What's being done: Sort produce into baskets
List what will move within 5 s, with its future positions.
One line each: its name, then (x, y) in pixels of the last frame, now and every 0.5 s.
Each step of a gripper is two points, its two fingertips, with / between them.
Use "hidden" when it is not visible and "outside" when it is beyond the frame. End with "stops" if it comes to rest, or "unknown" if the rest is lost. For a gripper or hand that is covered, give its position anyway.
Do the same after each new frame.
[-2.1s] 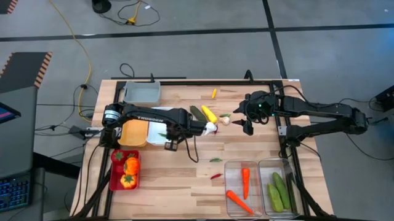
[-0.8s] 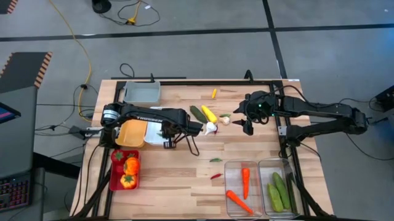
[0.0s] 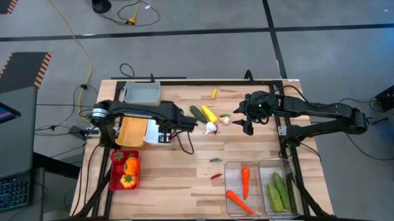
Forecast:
robot's left gripper: (164, 120)/(164, 125) (161, 108)/(162, 113) (157, 114)/(158, 119) (160, 120)/(161, 125) (163, 120)/(165, 124) (163, 120)/(165, 124) (163, 119)/(165, 123) (163, 119)/(164, 123) (163, 118)/(165, 123) (167, 113)/(169, 119) (176, 110)/(178, 121)
robot's right gripper: (232, 123)/(233, 112) (232, 123)/(234, 112) (232, 121)/(234, 111) (231, 121)/(234, 106) (223, 128)/(225, 113) (223, 128)/(226, 114) (223, 126)/(227, 113) (224, 123)/(227, 114) (223, 122)/(224, 116) (210, 117)/(211, 110) (190, 113)/(191, 105)

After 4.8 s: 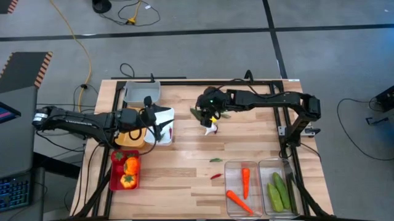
small beige garlic: hidden hidden (185, 117) (185, 117) (185, 116) (174, 115) (156, 113) (148, 113) hidden hidden hidden
robot's left gripper: (171, 109)/(174, 118) (181, 111)/(183, 120) (182, 113)/(184, 119) (183, 115)/(183, 116) (182, 115)/(183, 116) (173, 107)/(173, 108) (148, 113)/(148, 114) (143, 119)/(143, 120) (134, 125)/(134, 125) (136, 126)/(140, 129) (136, 130)/(141, 134)
robot's right gripper: (197, 112)/(199, 105) (186, 117)/(186, 110) (184, 122)/(183, 114) (184, 122)/(184, 113) (184, 123)/(183, 112) (187, 114)/(189, 103) (202, 116)/(204, 106) (206, 120)/(208, 110) (205, 119)/(208, 110) (209, 129)/(209, 119) (211, 131)/(209, 121)

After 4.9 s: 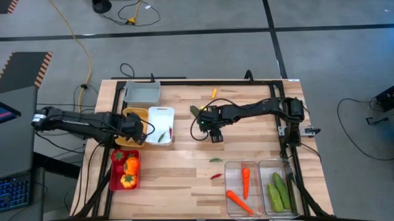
white garlic: hidden hidden hidden hidden hidden hidden (178, 111) (170, 108) (169, 109) (169, 108) (166, 109)
robot's left gripper: (136, 129)/(141, 133) (136, 130)/(141, 134) (136, 130)/(141, 134) (136, 131)/(141, 135) (137, 130)/(142, 135) (157, 118)/(160, 124) (165, 115)/(168, 120) (166, 112)/(170, 118) (167, 110)/(168, 113) stops
robot's right gripper: (211, 132)/(209, 122) (210, 130)/(211, 120) (211, 132)/(212, 122) (211, 131)/(211, 123) (210, 130)/(211, 124) (197, 123)/(198, 117) (178, 114)/(179, 107) (171, 111)/(172, 104) (171, 113)/(171, 105) stops

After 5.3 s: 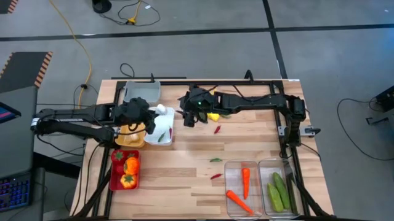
white garlic: (161, 110) (140, 122) (134, 129) (133, 132) stops
robot's left gripper: (158, 112)/(159, 113) (138, 124)/(140, 125) (129, 131)/(130, 131) (128, 131)/(130, 132) (129, 131)/(134, 135) stops
robot's right gripper: (176, 111)/(178, 99) (192, 106)/(195, 96) (192, 106)/(196, 96) (192, 108)/(196, 98) (202, 113)/(205, 103) (212, 133)/(212, 122) (214, 139)/(214, 129) (215, 137)/(216, 128) (216, 134)/(216, 131) (214, 133)/(214, 131) (212, 133)/(213, 126)

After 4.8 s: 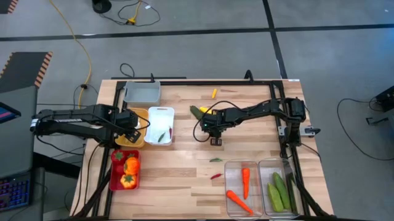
red chili pepper: hidden hidden hidden hidden hidden hidden (165, 118) (166, 122) (166, 126) stops
robot's right gripper: (211, 133)/(212, 128) (215, 132)/(218, 124) (216, 133)/(219, 126) (214, 128)/(214, 126) (184, 118)/(185, 116) (166, 114)/(166, 112) (163, 118)/(164, 114) (166, 119)/(168, 110) (183, 109)/(186, 100) (194, 110)/(199, 102) (194, 114)/(198, 106)

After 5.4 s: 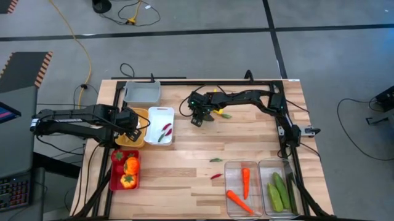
red chili pepper: (169, 132) (169, 132) (169, 132) (169, 132) (169, 132) (168, 133) (166, 135) (163, 138) stops
red chili pepper: (166, 126) (166, 126) (166, 126) (166, 126) (166, 126) hidden hidden (161, 117) stops
dark green cucumber: (204, 114) (202, 114) (188, 108) (169, 112) (161, 115) (158, 115) (162, 121) (165, 128) stops
robot's right gripper: (196, 117)/(199, 110) (194, 116)/(196, 111) (179, 111)/(181, 105) (163, 117)/(164, 109) (155, 119)/(156, 111) (150, 117)/(152, 109) (151, 121)/(152, 113) (155, 117)/(158, 107) (183, 100)/(187, 90) (205, 104)/(209, 95) (211, 113)/(216, 104)

